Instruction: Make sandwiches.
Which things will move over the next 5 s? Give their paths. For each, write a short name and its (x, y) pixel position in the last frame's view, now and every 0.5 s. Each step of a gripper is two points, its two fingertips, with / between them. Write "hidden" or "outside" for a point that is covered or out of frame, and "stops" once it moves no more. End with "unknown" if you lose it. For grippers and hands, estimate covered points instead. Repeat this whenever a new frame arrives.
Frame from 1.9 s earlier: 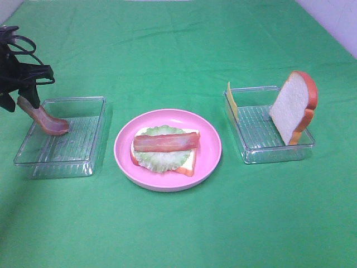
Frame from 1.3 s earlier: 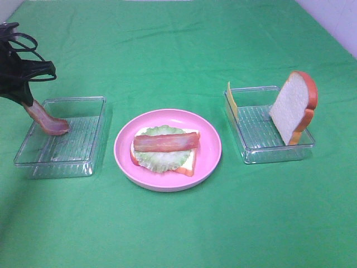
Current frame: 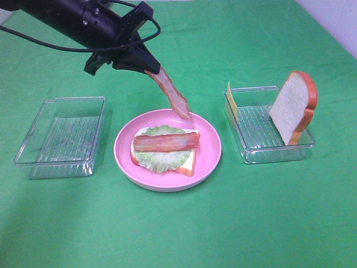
bacon strip: (170, 93) (165, 110) (160, 127) (156, 142) stops
left gripper: (155, 74)/(159, 71) (147, 92)/(157, 91) (139, 109)/(156, 110) (129, 123)/(155, 125) (105, 90)/(145, 94) (77, 29)/(123, 34) (0, 11)/(28, 17) outside outside outside outside

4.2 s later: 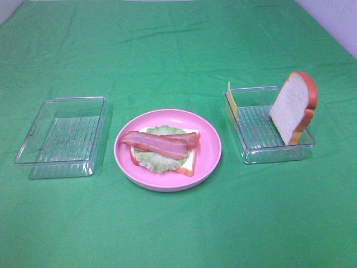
yellow cheese slice: (232, 104) (232, 104) (232, 104) (232, 104) (232, 104) (232, 104) (232, 104) (232, 104) (233, 91) (234, 77) (228, 59)
right gripper: outside outside outside outside outside (211, 72)/(247, 73) (208, 89)/(238, 90) (214, 104)/(242, 102) (221, 90)/(241, 89) (229, 75)/(241, 73) (229, 56)/(234, 54)

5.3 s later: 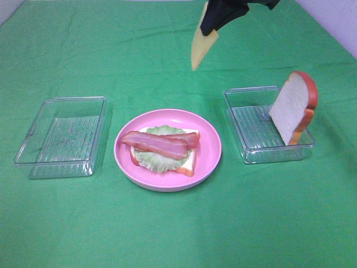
yellow cheese slice: (203, 38) (147, 108) (147, 133) (158, 135) (159, 137) (161, 139) stops
white bread slice: (294, 108) (294, 108) (294, 108) (294, 108) (294, 108) (294, 108) (294, 108) (294, 108) (294, 108) (272, 93) (246, 75)
right gripper: (205, 35)/(210, 32) (148, 105)/(154, 102) (152, 129)/(158, 126) (164, 129)/(176, 128) (206, 112)/(229, 110) (251, 92)/(285, 91) (295, 73)/(340, 71) (288, 91)/(327, 92) (297, 99)/(318, 93) (279, 83)/(297, 80) (256, 64)/(274, 65)

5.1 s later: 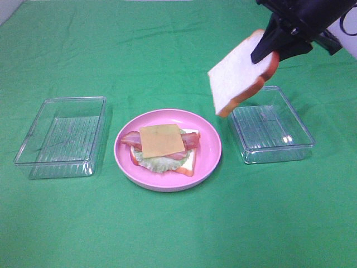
white bread slice: (242, 73) (174, 101) (157, 122) (150, 136) (155, 140) (158, 143) stops
right gripper: (253, 62)/(271, 63) (186, 93)/(202, 99) (170, 114)/(186, 121) (165, 126)/(185, 136) (173, 130)/(201, 144) (197, 134)/(233, 144) (253, 143)/(278, 145) (282, 151)/(287, 156) outside outside outside

